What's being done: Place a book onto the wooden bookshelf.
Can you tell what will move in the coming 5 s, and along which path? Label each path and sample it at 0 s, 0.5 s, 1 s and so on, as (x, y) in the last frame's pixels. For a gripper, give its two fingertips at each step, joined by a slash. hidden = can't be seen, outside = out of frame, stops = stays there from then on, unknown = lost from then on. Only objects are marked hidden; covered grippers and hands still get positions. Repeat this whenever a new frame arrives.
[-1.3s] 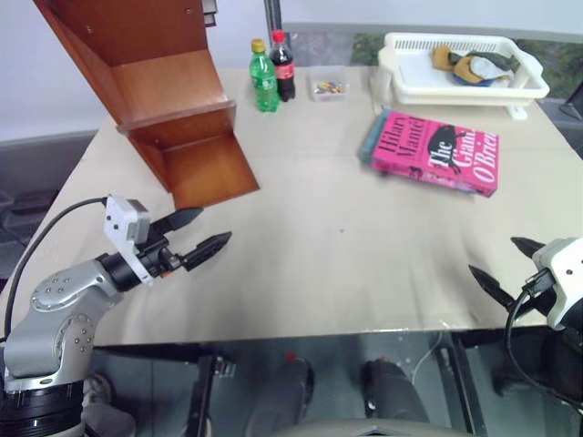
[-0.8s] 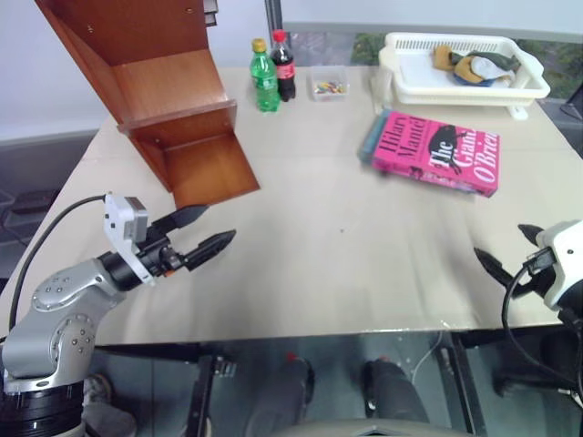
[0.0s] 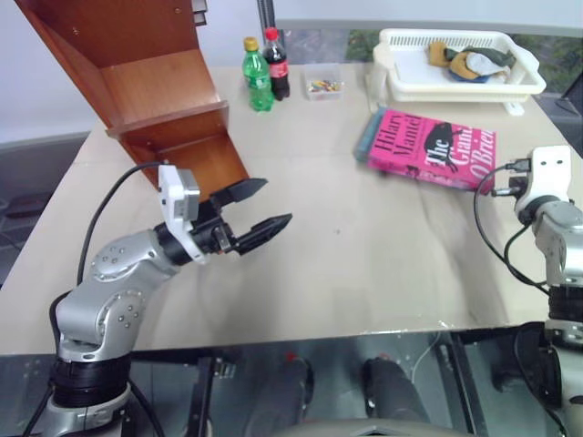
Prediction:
pink book: (432, 150) (416, 150) (397, 149) (390, 149) (387, 149) (379, 148) (377, 148) (383, 148) (385, 148) (387, 148) (374, 130)
teal book: (417, 154) (407, 154) (395, 154) (390, 153) (388, 153) (380, 152) (378, 151) (384, 152) stops
left gripper: (268, 180)/(292, 215) (282, 180)/(306, 217) (291, 181)/(314, 219) (290, 182)/(314, 218) (284, 182)/(310, 213) (270, 178)/(301, 201) (288, 179)/(310, 188) (336, 173)/(346, 162) (351, 175)/(361, 160) (367, 177)/(376, 158) (351, 152)/(356, 136)
right gripper: (510, 185)/(523, 173) (474, 189)/(483, 182) (434, 192)/(443, 187) (416, 198)/(422, 196) (412, 203)/(417, 200) (403, 197)/(409, 194) (388, 216)/(407, 201) (396, 237)/(439, 201) (407, 236)/(454, 202) (419, 236)/(468, 202) (410, 233)/(457, 199)

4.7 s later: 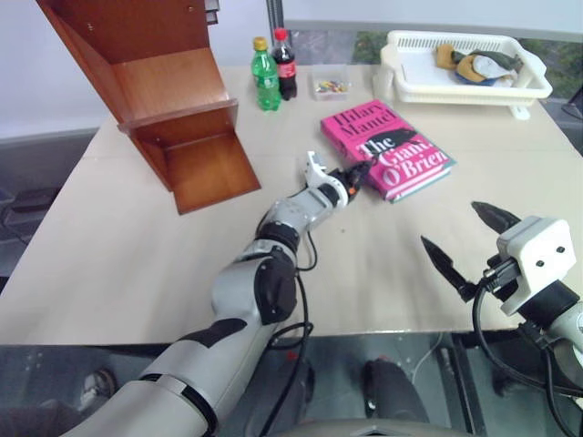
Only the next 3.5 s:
pink book: (387, 148) (365, 118) (344, 87) (274, 46) (215, 44) (171, 84) (157, 101) (164, 102)
teal book: (388, 152) (386, 151) (384, 151) (379, 150) (373, 149) (363, 149) stops
left gripper: (371, 174)/(376, 160) (338, 137)/(342, 120) (305, 100)/(308, 80) (233, 55)/(234, 33) (173, 62)/(166, 38) (140, 109)/(132, 82) (165, 149)/(159, 118) (251, 164)/(274, 188)
right gripper: (420, 236)/(470, 202) (403, 232)/(449, 198) (387, 228)/(428, 193) (364, 221)/(400, 186) (343, 212)/(375, 176) (357, 197)/(390, 157) (364, 194)/(397, 153) (367, 205)/(398, 166)

